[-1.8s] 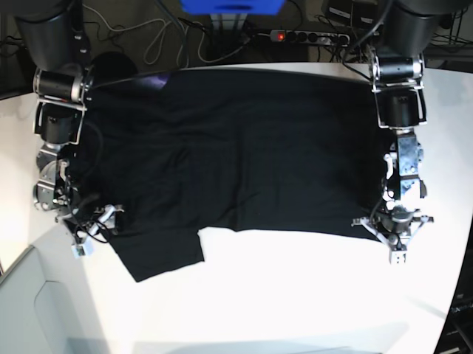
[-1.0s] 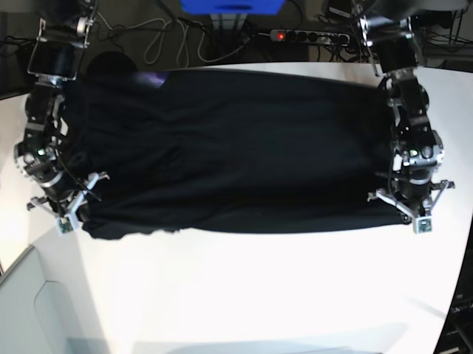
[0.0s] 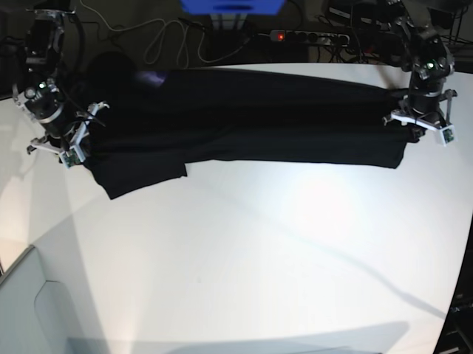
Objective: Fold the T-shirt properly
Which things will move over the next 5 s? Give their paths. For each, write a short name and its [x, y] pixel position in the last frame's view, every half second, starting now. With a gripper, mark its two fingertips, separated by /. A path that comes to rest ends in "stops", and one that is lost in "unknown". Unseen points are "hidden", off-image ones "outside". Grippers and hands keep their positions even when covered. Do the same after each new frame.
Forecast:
robot's left gripper: [427, 135]/[426, 135] [421, 126]/[420, 126] [425, 142]/[424, 142] [409, 141]/[408, 141] [410, 130]/[409, 130] [410, 123]/[409, 124] [410, 122]/[409, 122] [416, 120]/[415, 121] [417, 122]/[417, 122] [419, 127]/[418, 128] [419, 127]/[418, 128]
robot's right gripper: [80, 163]/[79, 164] [83, 157]/[81, 158] [90, 150]/[76, 156] [90, 150]/[76, 156] [89, 166]/[63, 177] [92, 199]/[66, 205] [110, 190]/[89, 194] [97, 198]/[96, 198] [89, 150]/[88, 150] [85, 130]/[84, 131] [75, 127]/[71, 128]

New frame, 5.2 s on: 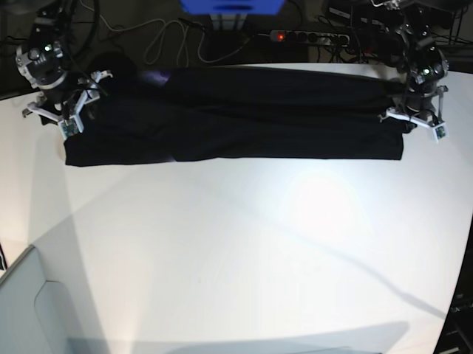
robot's left gripper: [419, 127]/[418, 128] [420, 130]/[420, 131] [428, 123]/[409, 133] [428, 119]/[405, 131] [421, 103]/[399, 115] [411, 107]/[405, 111] [409, 110]/[407, 111] [414, 132]/[412, 133] [410, 113]/[408, 114] [414, 111]/[402, 118] [431, 111]/[415, 123]
robot's right gripper: [85, 124]/[64, 131] [93, 121]/[67, 128] [97, 121]/[72, 128] [103, 121]/[77, 130] stops

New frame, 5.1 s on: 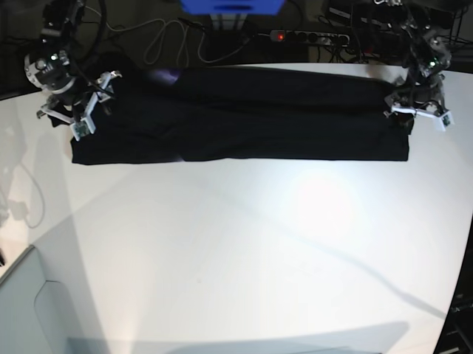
black T-shirt with sun print: [236, 115] [239, 115] [241, 115] [242, 115] [242, 115] [231, 118] [218, 122] [205, 125] [193, 127] [188, 127] [187, 127]
robot's left gripper: [426, 111]/[410, 123] [419, 108]/[405, 119] [413, 112]/[411, 114] [417, 133]/[414, 135] [418, 133]/[415, 135] [418, 131]/[415, 133] [392, 136]/[389, 137] [305, 132]/[302, 132] [229, 138]/[225, 137] [209, 141]/[205, 139] [210, 139]/[207, 138]
robot's right gripper: [102, 120]/[77, 129] [102, 121]/[77, 130] [102, 122]/[77, 131] [102, 126]/[77, 135] [99, 126]/[98, 126] [101, 126]/[100, 126] [97, 135]/[96, 136] stops

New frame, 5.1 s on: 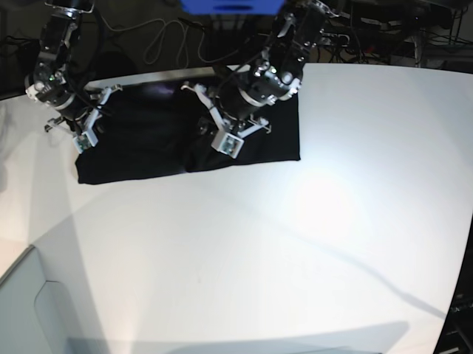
black T-shirt with sun print: [187, 127] [187, 127] [187, 127] [185, 128] [182, 129] [179, 130] [187, 128] [217, 126] [234, 125] [242, 124] [242, 125]
robot's left gripper: [213, 140]/[209, 139] [218, 149]/[206, 147] [253, 161]/[224, 158] [328, 146]/[302, 151] [342, 138]/[317, 144] [341, 133]/[316, 140] [335, 122]/[312, 129] [330, 123]/[307, 130] [331, 123]/[308, 130] [335, 128]/[312, 135] [385, 103]/[364, 114]
robot's right gripper: [98, 134]/[97, 135] [96, 136]/[94, 137] [88, 147]/[64, 156] [86, 137]/[63, 141] [85, 142]/[78, 143] [67, 158]/[64, 159] [102, 154]/[99, 155] [192, 144]/[189, 146] [264, 117]/[262, 120] [274, 131]/[273, 134] [276, 128]/[274, 131]

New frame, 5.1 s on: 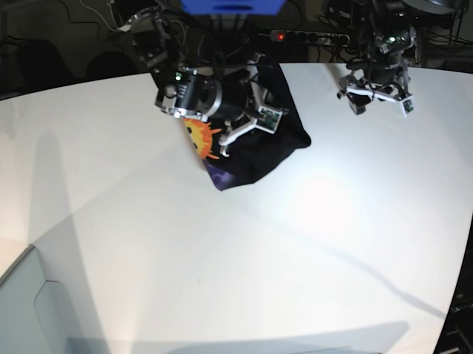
robot's left gripper: [389, 100]/[368, 112] [343, 99]/[326, 107] [339, 109]/[339, 109] [379, 109]/[379, 109] [408, 100]/[407, 100] [409, 99]/[409, 100] [409, 99]/[409, 99] [410, 99]/[410, 99] [400, 99]/[394, 105] [400, 99]/[394, 106] [389, 104]/[384, 111]
robot's right gripper: [281, 125]/[280, 128] [283, 126]/[281, 129] [287, 122]/[284, 128] [293, 120]/[277, 153] [280, 98]/[265, 128] [299, 57]/[291, 88] [291, 59]/[285, 91] [264, 128]/[246, 158] [207, 159]/[206, 160] [216, 136]/[215, 137] [208, 142]/[207, 143]

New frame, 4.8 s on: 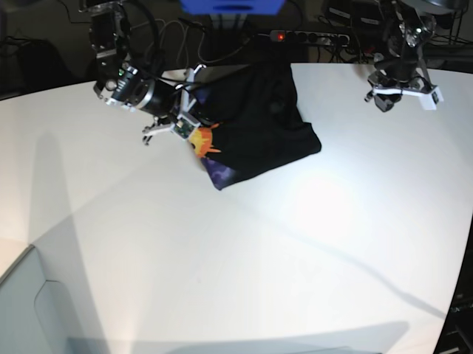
black T-shirt with sun print: [247, 124] [247, 124] [248, 124] [245, 125] [244, 125] [233, 130] [221, 133] [210, 133] [196, 136] [182, 139] [168, 143]
robot's left gripper: [400, 100]/[393, 106] [367, 104]/[360, 115] [317, 94]/[306, 103] [302, 95]/[291, 103] [303, 99]/[293, 107] [294, 105]/[284, 114] [273, 111]/[272, 111] [264, 134]/[262, 134] [246, 187]/[244, 186] [179, 193]/[178, 191] [187, 221]/[180, 187]
robot's right gripper: [205, 133]/[204, 134] [208, 143]/[207, 144] [208, 143]/[207, 144] [201, 138]/[200, 139] [201, 139]/[201, 140] [200, 138]/[199, 140] [194, 144]/[193, 145] [159, 157]/[158, 158] [92, 149]/[90, 150] [67, 125]/[65, 126] [66, 127]/[65, 127]

